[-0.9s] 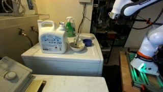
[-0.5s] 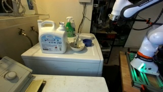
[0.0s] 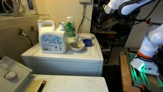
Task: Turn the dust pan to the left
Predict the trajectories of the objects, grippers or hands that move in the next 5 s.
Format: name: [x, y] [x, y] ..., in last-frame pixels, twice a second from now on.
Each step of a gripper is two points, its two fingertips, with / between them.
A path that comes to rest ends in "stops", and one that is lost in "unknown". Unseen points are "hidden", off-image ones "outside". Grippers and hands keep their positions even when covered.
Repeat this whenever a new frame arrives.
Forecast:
white dust pan: [86, 37] [86, 37] [86, 37] [86, 37] [86, 37] [86, 37] [86, 37] [86, 37] [86, 37] [88, 36] [91, 35]
gripper: [100, 25]/[97, 28] [90, 24]/[89, 28] [86, 26]/[88, 30] [85, 26]/[88, 30] [83, 30]/[88, 34] [80, 32]/[86, 35] [79, 31]/[84, 33] [78, 34]/[83, 36] [78, 37]/[81, 38] [81, 36]/[82, 36] [86, 34]/[86, 34]

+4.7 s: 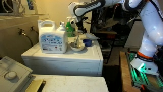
white dust pan: [90, 35] [93, 34] [96, 33] [98, 33] [100, 32] [101, 33] [99, 33] [97, 34] [94, 35] [90, 35] [88, 36]
small blue bowl: [87, 42] [87, 42] [87, 42] [87, 42] [87, 42] [87, 42] [87, 42] [87, 42] [85, 42] [82, 42] [81, 42]
black marker: hidden hidden hidden [102, 33] [103, 33] [103, 34] [101, 35] [97, 36] [94, 37] [90, 37] [88, 38]
gripper: [84, 35]/[84, 35] [87, 34]/[87, 34] [89, 33]/[89, 33] [91, 33]/[91, 33] [93, 32]/[93, 32] [94, 32]/[94, 32] [93, 32]/[93, 32] [92, 33]/[92, 33] [91, 33]/[91, 33] [90, 33]/[90, 33] [89, 33]/[88, 33]

